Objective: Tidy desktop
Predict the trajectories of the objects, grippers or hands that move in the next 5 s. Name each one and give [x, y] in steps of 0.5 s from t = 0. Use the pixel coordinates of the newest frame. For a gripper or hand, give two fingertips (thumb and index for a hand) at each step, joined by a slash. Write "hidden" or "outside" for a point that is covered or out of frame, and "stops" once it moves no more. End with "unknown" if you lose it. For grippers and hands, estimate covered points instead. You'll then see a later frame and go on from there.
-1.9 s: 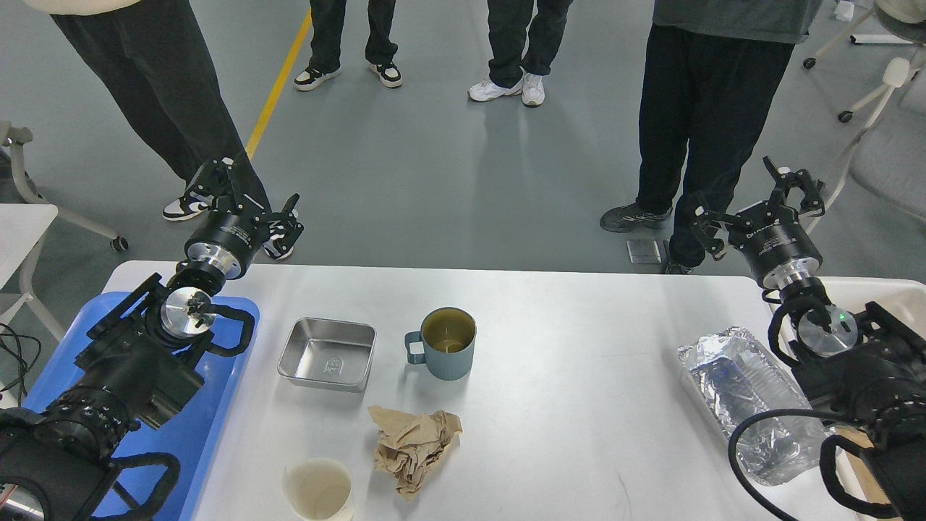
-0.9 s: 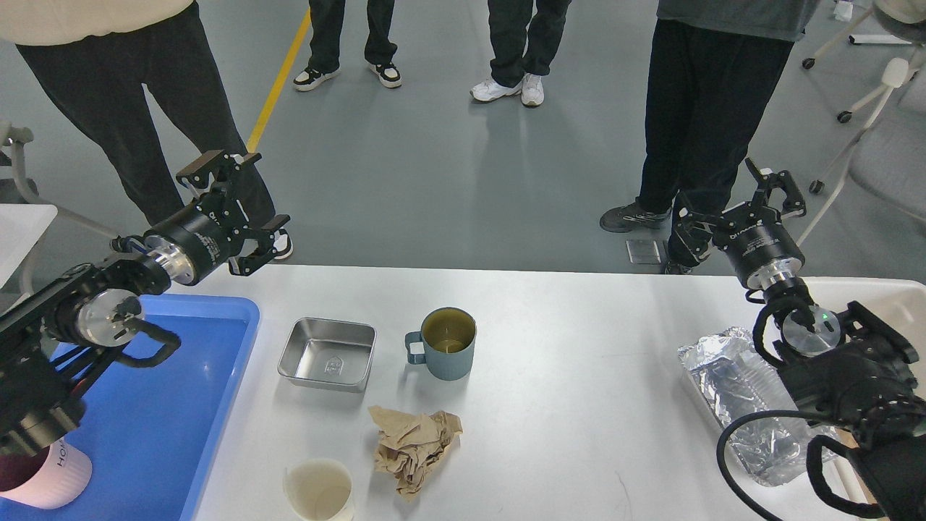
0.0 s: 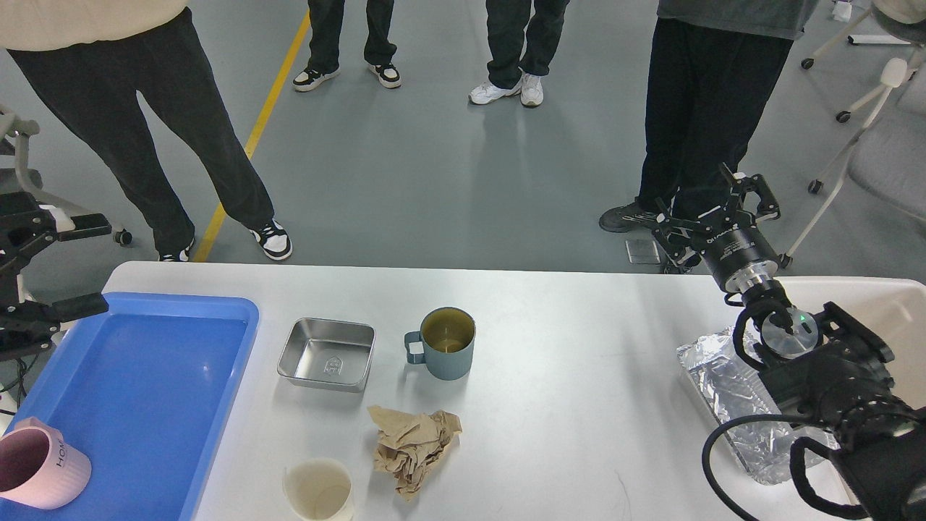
teal mug: [446, 343] [446, 343] [446, 343] [446, 343] [446, 343] [446, 343] [446, 343] [446, 343] [450, 349] [454, 354] [470, 324]
robot's left gripper: [114, 232]/[109, 303] [107, 261]/[91, 329] [149, 347]/[97, 390] [204, 340]/[143, 367] [292, 304]/[235, 322] [406, 309]/[352, 318] [455, 331]/[408, 342] [436, 344]/[401, 359] [440, 351]/[418, 362] [429, 358]/[428, 358] [440, 322]/[439, 322]
robot's right gripper: [712, 162]/[655, 194] [711, 160]/[654, 193] [704, 160]/[648, 192] [701, 158]/[645, 191] [687, 158]/[632, 191] stops

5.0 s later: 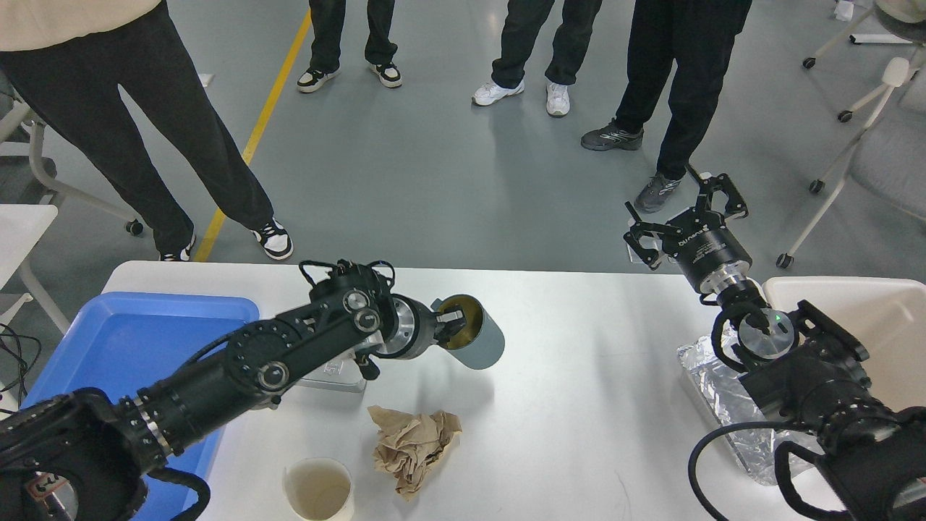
teal mug: [470, 331] [465, 219] [296, 194] [122, 242] [97, 347] [129, 411] [135, 446] [132, 470] stops
robot's left gripper: [441, 328]/[440, 329] [443, 193]/[440, 193] [320, 168]/[318, 169] [44, 256]/[43, 257] [61, 367]/[61, 368] [104, 430]/[102, 431] [94, 458]/[91, 460] [102, 464]/[84, 475] [134, 414]/[73, 457] [123, 251]/[87, 304] [178, 200]/[176, 261]
robot's right gripper: [680, 161]/[626, 197] [676, 157]/[623, 194] [675, 157]/[623, 194] [661, 160]/[610, 198] [661, 164]/[610, 201] [663, 166]/[613, 204] [664, 168]/[614, 206] [663, 169]/[612, 207] [661, 168]/[611, 205] [653, 166]/[603, 203] [646, 167]/[598, 207]

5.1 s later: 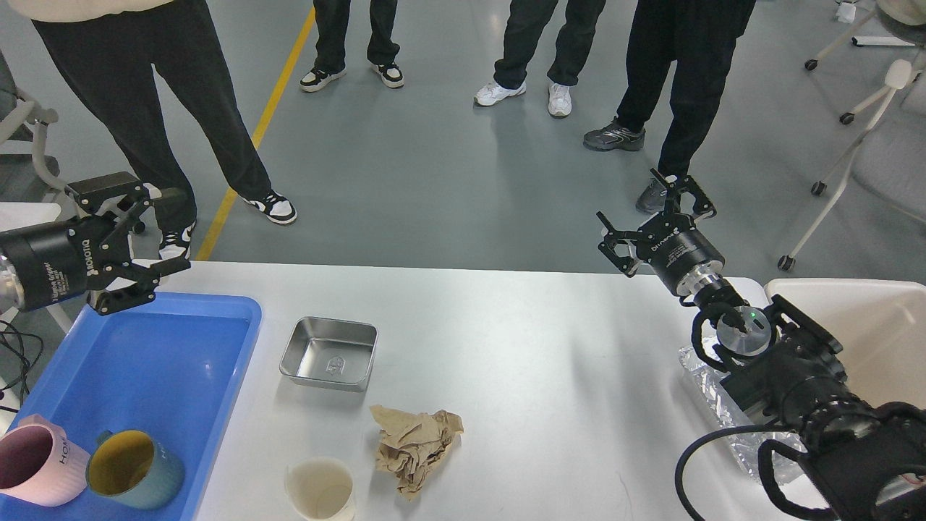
bystander hand on the left: outside outside outside outside outside outside outside outside [674, 14]/[671, 22] [662, 14]/[659, 21] [646, 10]/[642, 16]
bystander hand on the right: outside outside outside outside outside outside outside [752, 9]/[757, 22] [763, 36]/[769, 44] [751, 37]/[756, 45] [736, 26]/[739, 34]
robot's left gripper: [187, 197]/[189, 257] [145, 137]/[162, 199] [72, 117]/[105, 180] [82, 191]/[87, 249] outside outside/[16, 198] [166, 53]/[203, 116] [217, 67]/[256, 123] [233, 73]/[266, 129] [170, 15]/[220, 73] [135, 75]/[173, 132]
robot's right gripper: [646, 167]/[598, 207] [645, 167]/[598, 207] [644, 168]/[596, 208] [643, 167]/[596, 207] [637, 173]/[593, 215] [628, 176]/[584, 218] [625, 175]/[581, 217] [619, 176]/[575, 218] [609, 178]/[565, 220] stops

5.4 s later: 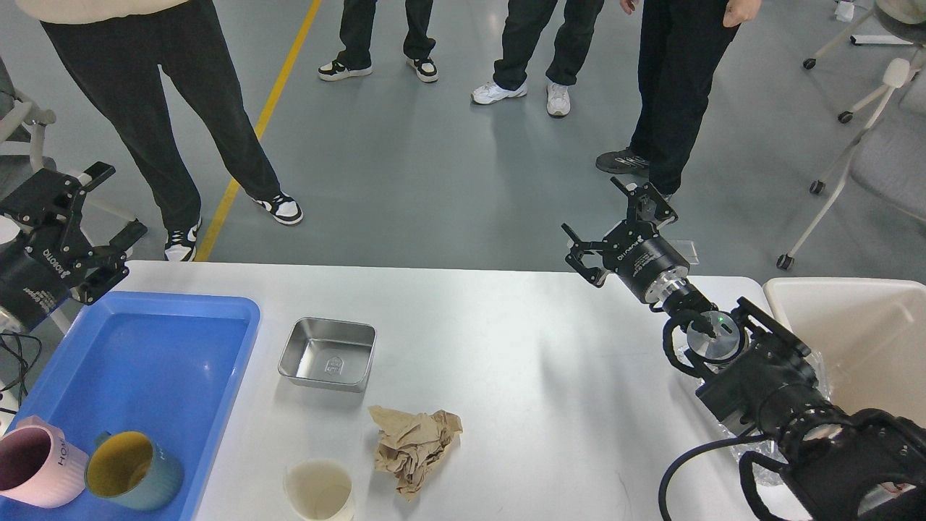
bystander hand on the right: [725, 17]/[726, 26] outside outside outside outside [712, 32]/[719, 41] [712, 32]/[718, 41] [692, 22]/[696, 32] [700, 25]/[705, 35] [690, 31]/[700, 35] outside
robot's left gripper: [112, 170]/[140, 225] [111, 204]/[117, 260] [92, 247]/[77, 303] [56, 246]/[34, 304] [14, 227]/outside [38, 244]/[13, 303] [111, 274]/[76, 321] [276, 275]/[236, 306] [299, 316]/[250, 327] [300, 339]/[255, 340] [299, 340]/[270, 338]
robot's right gripper: [606, 177]/[562, 219] [607, 182]/[565, 225] [613, 187]/[571, 230] [619, 187]/[577, 230] [617, 185]/[575, 228] [616, 184]/[574, 228] [615, 178]/[572, 222] [615, 176]/[573, 220] [628, 181]/[585, 224] [634, 187]/[591, 230] [638, 187]/[595, 231]

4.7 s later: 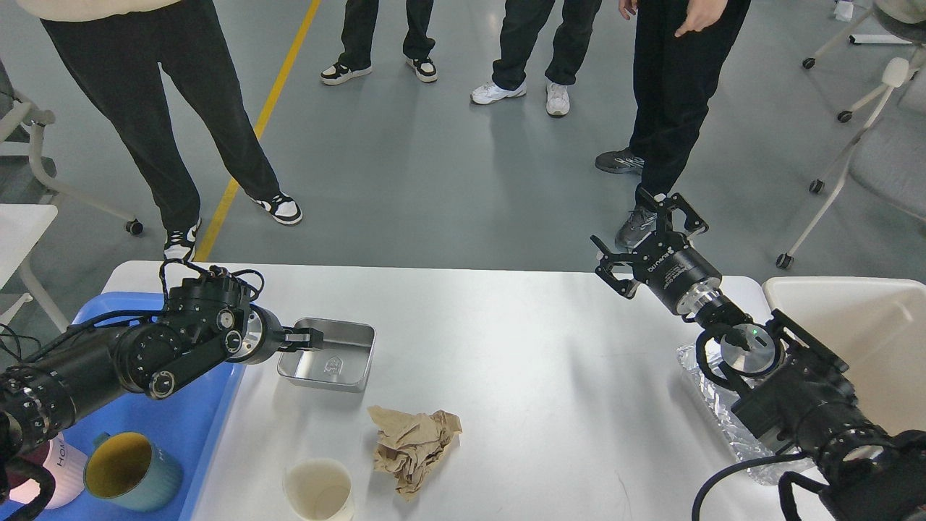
rectangular steel container: [327, 355] [327, 354] [330, 337] [314, 207] [239, 141] [106, 269] [116, 339] [134, 363] [142, 369] stops
bystander hand on the right: [676, 32]/[687, 32] outside [656, 12]/[659, 19] [726, 40]/[728, 51] [700, 33]/[709, 39] [693, 28]/[701, 37] [696, 30]/[705, 37] [697, 26]/[703, 35] [684, 28]/[692, 35] outside outside
robot's left gripper: [307, 341]/[269, 340] [297, 344]/[279, 343] [298, 349]/[298, 349] [276, 172]/[276, 172] [193, 139]/[193, 139] [54, 304]/[54, 304] [81, 349]/[81, 349] [96, 373]/[90, 374] [114, 365]/[72, 377] [80, 255]/[32, 287] [78, 120]/[62, 170]

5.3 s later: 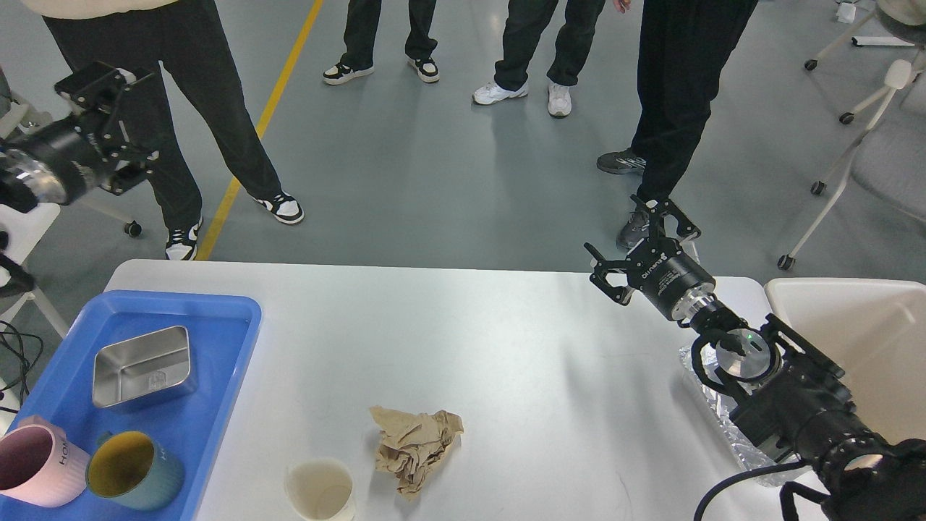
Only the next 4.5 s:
robot's left gripper: [188, 81]/[204, 137] [299, 175]/[329, 221] [300, 202]/[335, 244] [313, 217]/[348, 259] [337, 228]/[372, 269] [338, 228]/[372, 268] [337, 237]/[370, 278] [333, 248]/[366, 288] [316, 242]/[351, 283] [288, 216]/[324, 257]
robot's right gripper: [627, 194]/[586, 238] [636, 197]/[594, 241] [637, 195]/[596, 238] [726, 236]/[726, 293] [899, 357]/outside [920, 362]/outside [902, 386]/outside [823, 418]/[873, 466] [779, 425]/[825, 472] [779, 433]/[808, 463]

